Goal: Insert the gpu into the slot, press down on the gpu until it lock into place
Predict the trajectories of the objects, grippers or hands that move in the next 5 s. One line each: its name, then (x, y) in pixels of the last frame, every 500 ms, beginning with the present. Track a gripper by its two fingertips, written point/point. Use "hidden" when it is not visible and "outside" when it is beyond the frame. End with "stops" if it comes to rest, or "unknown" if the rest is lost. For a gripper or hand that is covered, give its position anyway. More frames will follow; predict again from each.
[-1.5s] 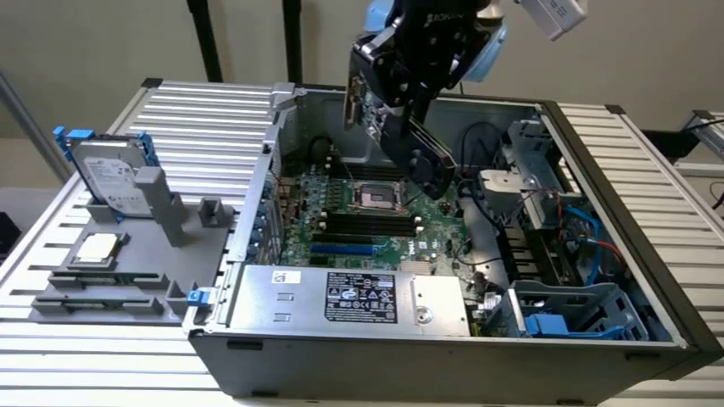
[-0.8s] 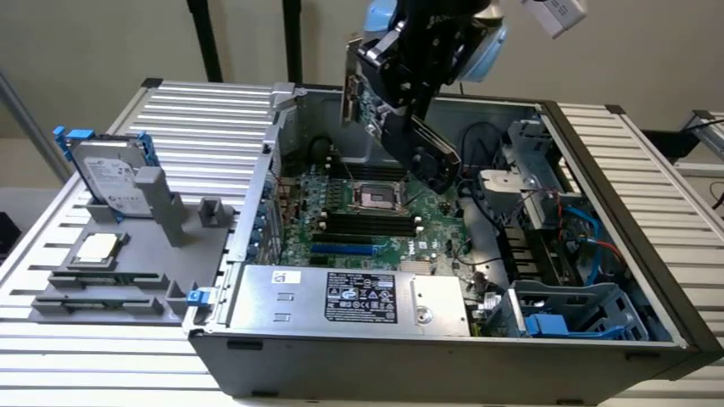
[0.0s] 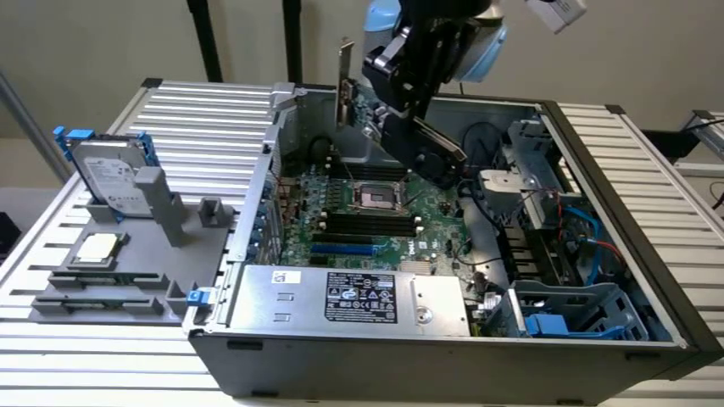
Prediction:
graphics card with black cooler: (399, 135) (401, 135) (402, 136) (403, 137) (404, 138) (403, 141) (401, 144) (396, 149) (389, 154) (381, 159) (374, 164)
gripper: (409, 120)/(400, 127) (410, 121)/(402, 129) (412, 122)/(405, 130) (413, 123)/(408, 132) (413, 125)/(409, 134) (412, 127)/(409, 137) (409, 129)/(407, 139) (406, 133)/(406, 143) (403, 136)/(404, 147) (396, 142)/(397, 152) (384, 148)/(384, 158)

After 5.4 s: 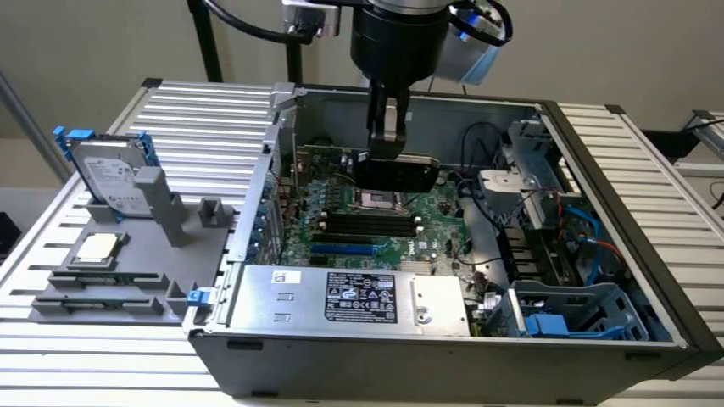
graphics card with black cooler: (368, 168) (363, 174) (359, 179) (356, 184) (354, 191) (352, 198) (350, 203) (348, 209) (345, 215) (343, 219) (341, 222)
gripper: (376, 153)/(376, 164) (370, 159)/(370, 170) (366, 165)/(366, 175) (364, 171)/(364, 181) (363, 178)/(363, 188) (361, 185)/(361, 195) (359, 191)/(359, 201) (356, 196)/(356, 207) (353, 201)/(353, 212) (351, 206)/(351, 216) (350, 209)/(350, 219)

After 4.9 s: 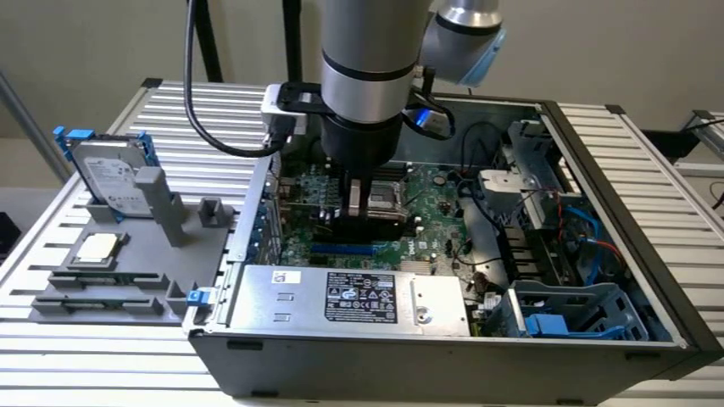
gripper: (351, 209)/(350, 219) (349, 209)/(348, 220) (347, 211)/(347, 221) (347, 213)/(346, 223) (346, 216)/(345, 226) (347, 217)/(346, 227) (348, 218)/(348, 228) (348, 221)/(347, 231) stops

